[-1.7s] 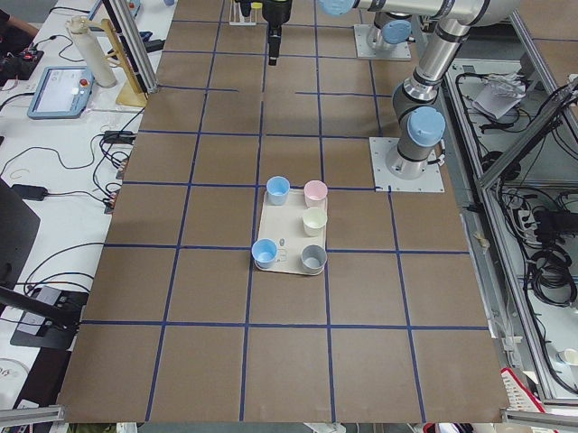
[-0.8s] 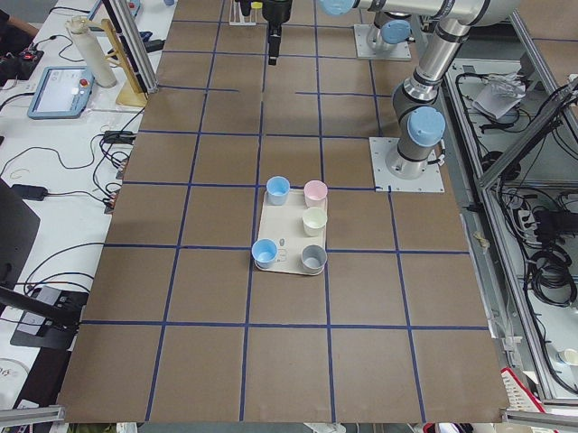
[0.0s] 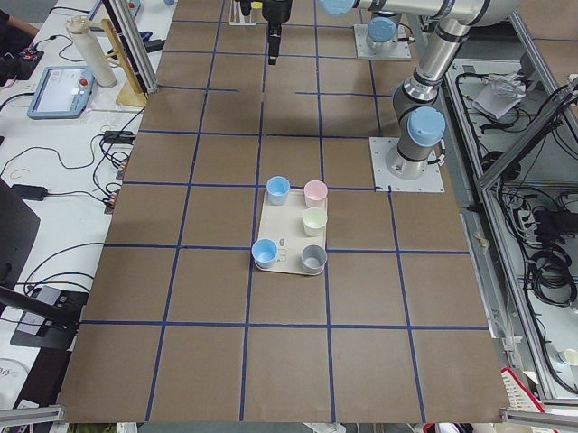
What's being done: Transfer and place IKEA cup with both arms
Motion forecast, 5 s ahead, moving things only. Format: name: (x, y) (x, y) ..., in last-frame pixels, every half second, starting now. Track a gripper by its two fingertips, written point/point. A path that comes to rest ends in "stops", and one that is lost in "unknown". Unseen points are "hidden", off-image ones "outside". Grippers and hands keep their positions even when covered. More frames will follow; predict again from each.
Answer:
robot's left gripper: (272, 66)/(272, 46) (272, 65)/(272, 46) (272, 65)/(272, 46) (273, 66)/(273, 47) (273, 66)/(273, 47) (273, 67)/(273, 47) (273, 66)/(273, 47) (273, 66)/(273, 47) (273, 64)/(273, 44) (274, 60)/(273, 37) (293, 69)/(288, 41)

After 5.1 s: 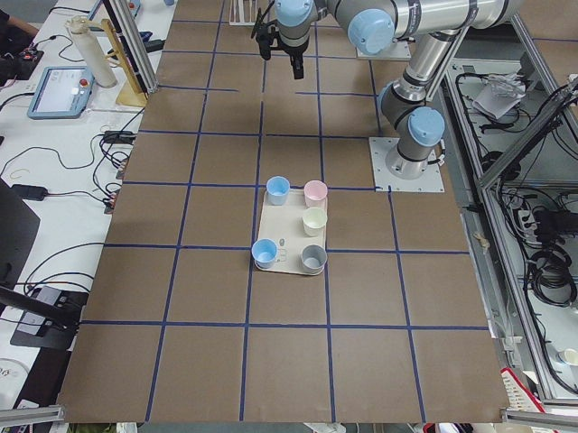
robot's left gripper: (296, 73)/(292, 44) (297, 73)/(290, 44) (298, 40)/(292, 12) (300, 21)/outside (304, 8)/outside (309, 0)/outside outside outside outside outside outside

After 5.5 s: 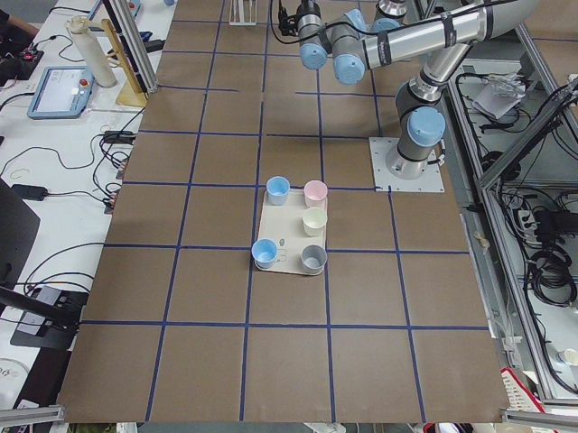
yellow cup: hidden hidden (292, 28) hidden hidden (276, 159) (276, 209) (275, 214) (274, 219) stops
robot's left gripper: outside (298, 5)/(297, 4) (292, 46)/(292, 46) (284, 96)/(284, 96) (272, 125)/(273, 124) (275, 175)/(275, 175) (270, 220)/(271, 220) (267, 225)/(267, 224) (270, 226)/(270, 226) (270, 229)/(270, 228) (266, 235)/(270, 225)

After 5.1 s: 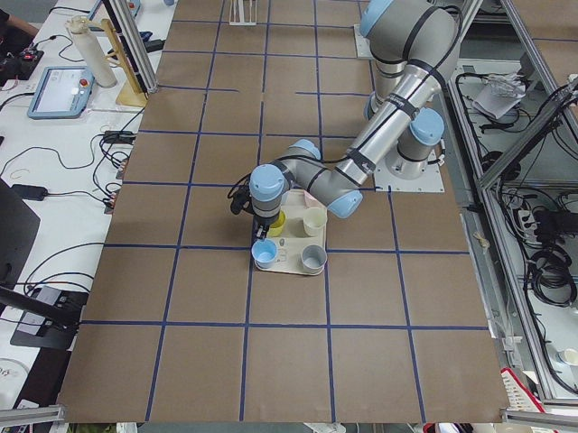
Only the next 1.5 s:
robot's left gripper: (264, 234)/(270, 221) (255, 202)/(262, 185) (246, 152)/(251, 133) (250, 111)/(253, 92)

